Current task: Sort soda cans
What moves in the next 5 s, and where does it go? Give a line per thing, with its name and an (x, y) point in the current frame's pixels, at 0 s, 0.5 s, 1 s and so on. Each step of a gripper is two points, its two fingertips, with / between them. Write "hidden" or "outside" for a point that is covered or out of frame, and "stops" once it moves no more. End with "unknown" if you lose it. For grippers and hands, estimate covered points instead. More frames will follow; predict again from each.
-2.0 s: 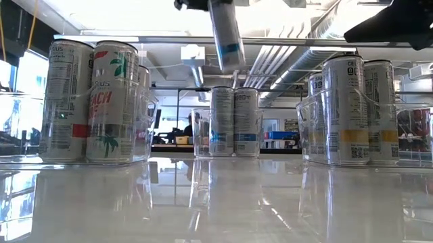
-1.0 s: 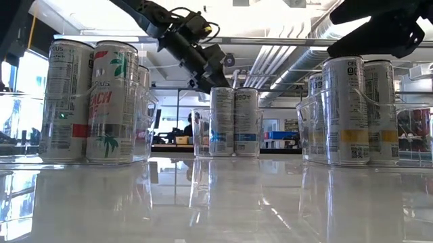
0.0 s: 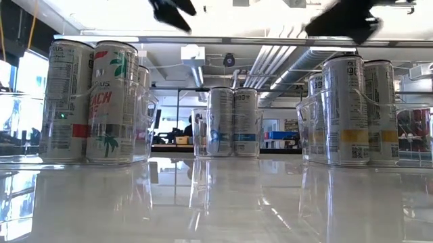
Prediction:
white can with red band: (66, 101) (66, 101) (66, 101) (85, 104) (116, 108) (127, 111) (132, 113) (137, 116) (145, 117) (155, 119) (162, 120)
white can with red band: (112, 103) (112, 103) (112, 103) (126, 104) (149, 106) (152, 108) (151, 110) (149, 112) (148, 113) stops
white can with red band: (133, 112) (133, 112) (133, 112) (148, 113) (176, 114) (182, 115) stops
clear plastic bin: (71, 126) (71, 126) (71, 126) (87, 126) (123, 127) (136, 127) (142, 128) (148, 129) (152, 129) (155, 129) (159, 130)
robot's left gripper: (193, 34)/(198, 20) (65, 9)/outside outside outside (34, 133)/(34, 133) (79, 123)/(79, 123) (91, 122)/(91, 122) (86, 105)/(86, 105) (74, 123)/(74, 123) (89, 143)/(89, 143) (104, 138)/(104, 138)
robot's right gripper: outside/(302, 33) (221, 6)/(210, 38) (216, 20)/(205, 46) (220, 32)/(210, 58) (220, 35)/(213, 63) (218, 37)/(214, 66) (201, 80)/(202, 95) (154, 132)/(159, 133) (145, 137)/(146, 137) (193, 112)/(194, 112) (217, 112)/(217, 112)

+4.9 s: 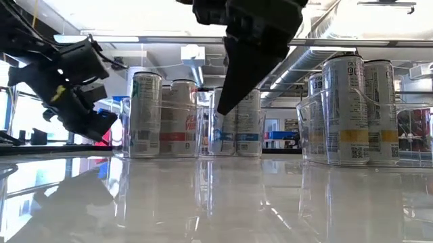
white can with yellow band: (346, 110) (346, 110) (346, 110) (346, 110) (346, 110) (346, 110) (346, 110) (346, 110) (341, 111) (334, 111) (336, 111)
robot's left gripper: (101, 140)/(101, 140) (122, 127)/(122, 127) (132, 116)/(132, 116) (113, 139)/(113, 139) (135, 136)/(135, 136) (145, 138)/(145, 138) (127, 117)/(127, 117) (124, 117)/(124, 117) (124, 116)/(124, 116) (115, 114)/(115, 114) (111, 123)/(111, 123)
robot's right gripper: (220, 113)/(220, 113) (185, 95)/(186, 95) (128, 89)/(129, 89) (133, 124)/(134, 124) (140, 126)/(141, 126) (143, 120)/(144, 120) (212, 54)/(212, 55) outside (389, 95)/(372, 99) (351, 107)/(348, 108) (347, 107)/(345, 107)

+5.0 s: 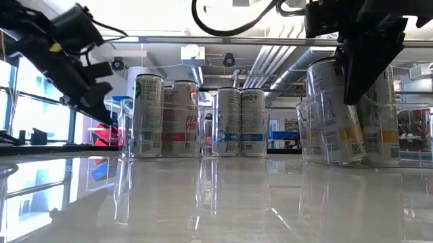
white can with yellow band: (336, 111) (342, 111) (342, 111) (342, 111) (342, 111) (342, 111) (342, 111) (338, 109) (329, 105) (326, 103) (323, 101)
white can with yellow band: (378, 112) (386, 111) (386, 111) (386, 111) (386, 111) (386, 111) (386, 111) (382, 110) (372, 109) (358, 108) (345, 107)
white can with yellow band: (325, 117) (322, 117) (322, 117) (322, 117) (322, 117) (322, 117) (322, 117) (317, 115) (304, 111) (292, 109) (280, 107)
clear plastic bin: (371, 130) (371, 130) (371, 130) (371, 130) (371, 130) (371, 130) (371, 130) (367, 129) (357, 127) (345, 125) (332, 124)
robot's left gripper: (111, 123)/(111, 123) (130, 131)/(130, 131) (138, 127)/(138, 127) (117, 114)/(117, 114) (96, 108)/(96, 108) (119, 124)/(119, 124) (137, 138)/(137, 138) (137, 138)/(137, 138) (128, 130)/(128, 130) (108, 126)/(108, 126) (110, 123)/(110, 123)
robot's right gripper: (347, 107)/(345, 107) (342, 106)/(342, 106) (341, 106)/(341, 106) (341, 106)/(341, 106) (340, 106)/(340, 106) (338, 105)/(338, 105) (339, 105)/(338, 105) (340, 105)/(339, 105) (344, 88)/(344, 88) (360, 80)/(359, 80) (381, 64)/(352, 70)

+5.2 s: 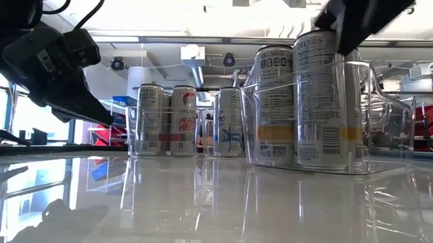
white can with yellow band: (321, 100) (320, 100) (323, 102) (327, 103) (332, 108) (328, 113) (309, 118) (294, 121) (290, 122) stops
white can with yellow band: (340, 107) (339, 107) (352, 104) (368, 102) (373, 107) (361, 112) (337, 116) (319, 119) (312, 122) stops
white can with yellow band: (275, 106) (274, 106) (287, 108) (303, 111) (310, 115) (306, 119) (292, 122) (282, 124) (278, 125) stops
clear plastic bin: (327, 123) (327, 123) (339, 123) (353, 124) (353, 127) (339, 129) (321, 131) (308, 133) (304, 133) stops
robot's left gripper: (110, 123)/(110, 123) (111, 122)/(111, 122) (112, 122)/(112, 122) (113, 121)/(113, 121) (113, 121)/(113, 121) (113, 121)/(113, 121) (113, 121)/(113, 121) (113, 121)/(113, 121) (112, 121)/(112, 121) (111, 123)/(111, 123) (109, 116)/(109, 113)
robot's right gripper: (365, 37)/(340, 56) (338, 72)/(332, 85) (325, 83)/(325, 83) (401, 87)/(400, 87) (412, 89)/(412, 89) (400, 101)/(399, 101) (357, 102)/(357, 102) (337, 109)/(337, 109) (329, 111)/(328, 110) (324, 118)/(321, 117) (323, 109)/(320, 109)

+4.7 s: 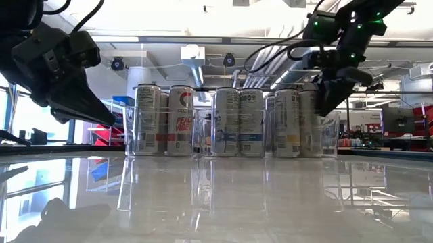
robot's left gripper: (111, 123)/(111, 122) (107, 104)/(107, 101) (103, 115)/(104, 114) (111, 120)/(111, 120) (113, 117)/(113, 117) (115, 116)/(115, 116) (117, 108)/(117, 108) (126, 119)/(126, 119) (139, 130)/(139, 130) (144, 129)/(144, 129) (152, 120)/(152, 120)
robot's right gripper: (320, 116)/(316, 115) (327, 99)/(324, 100) (361, 97)/(361, 99) (363, 122)/(364, 120) (351, 128)/(353, 126) (335, 127)/(338, 126) (342, 120)/(346, 119) (343, 115)/(343, 118) (310, 128)/(312, 129) (306, 126)/(309, 126) (303, 123)/(306, 123)

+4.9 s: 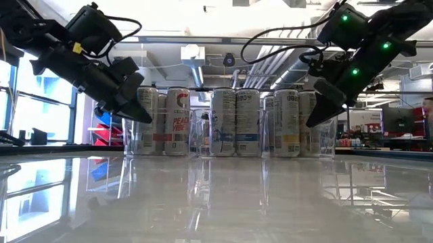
robot's left gripper: (151, 122)/(151, 122) (156, 114)/(156, 114) (162, 96)/(162, 96) (183, 114)/(183, 114) (187, 118)/(187, 118) (186, 114)/(186, 114) (159, 85)/(159, 85) (125, 88)/(125, 88) (120, 74)/(120, 74) (118, 64)/(118, 64) (117, 64)/(117, 64)
robot's right gripper: (305, 125)/(307, 124) (302, 115)/(304, 115) (274, 94)/(274, 97) (237, 114)/(238, 114) (238, 118)/(238, 118) (239, 106)/(239, 106) (316, 91)/(316, 91) (350, 95)/(350, 95) (349, 65)/(349, 65) (346, 54)/(346, 54) (352, 50)/(352, 50)

